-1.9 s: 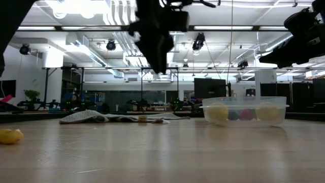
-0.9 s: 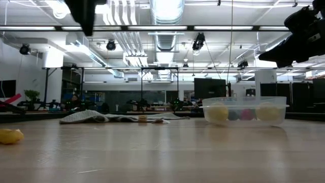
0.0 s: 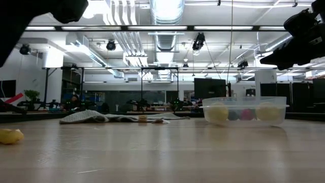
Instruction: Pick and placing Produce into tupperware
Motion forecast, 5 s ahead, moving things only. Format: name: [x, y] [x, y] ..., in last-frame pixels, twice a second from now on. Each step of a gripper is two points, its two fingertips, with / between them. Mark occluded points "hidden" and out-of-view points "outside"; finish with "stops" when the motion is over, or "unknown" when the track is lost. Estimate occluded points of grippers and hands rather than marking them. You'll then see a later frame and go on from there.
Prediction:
robot's left gripper: outside outside outside outside outside outside outside [67, 101]/[71, 99] [171, 76]/[175, 73] [198, 78]/[201, 76] [218, 92]/[221, 90]

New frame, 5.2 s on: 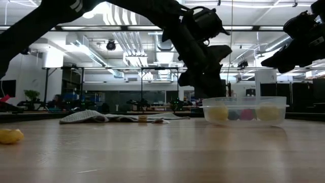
yellow baby corn: [7, 136] [7, 136] [7, 136] [7, 136] [7, 136] [7, 136] [7, 136] [7, 136] [7, 136] [8, 136] [56, 122]
robot's left gripper: [217, 97]/[221, 96] [215, 98]/[221, 96] [205, 91]/[210, 88] [171, 73]/[170, 70] [101, 87]/[92, 87] [65, 65]/[27, 54] [35, 104]/outside [24, 132]/outside [12, 143]/outside outside [46, 135]/[46, 135]

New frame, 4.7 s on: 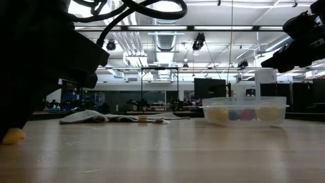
yellow baby corn: [9, 136] [79, 115] [153, 91] [202, 77] [216, 79] [229, 81] [240, 88] [248, 104] [256, 118] [257, 120] [257, 120]
robot's left gripper: outside [74, 118]/[74, 118] [146, 90]/[146, 90] [208, 72]/[208, 72] [234, 54]/[234, 54] [240, 75]/[240, 75] [237, 83]/[237, 83] [237, 85]/[237, 85] [240, 66]/[242, 67] outside outside
robot's right gripper: [262, 66]/[262, 66] [262, 66]/[262, 66] [262, 66]/[262, 66] [262, 66]/[262, 66] [262, 66]/[262, 66] [262, 66]/[262, 66] [262, 66]/[262, 66] [262, 66]/[262, 66] [262, 66]/[262, 66] [261, 65]/[261, 65] [258, 53]/[257, 53]

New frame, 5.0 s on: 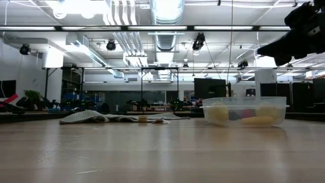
robot's left gripper: outside [105, 12]/[105, 12] [88, 20]/[88, 20] [85, 38]/[85, 38] [88, 50]/[88, 50] [86, 57]/[86, 57] stops
robot's right gripper: [258, 53]/[257, 53] [257, 53]/[257, 53] [257, 53]/[257, 53] [257, 53]/[257, 53] [261, 38]/[260, 38] [262, 44]/[262, 44] stops

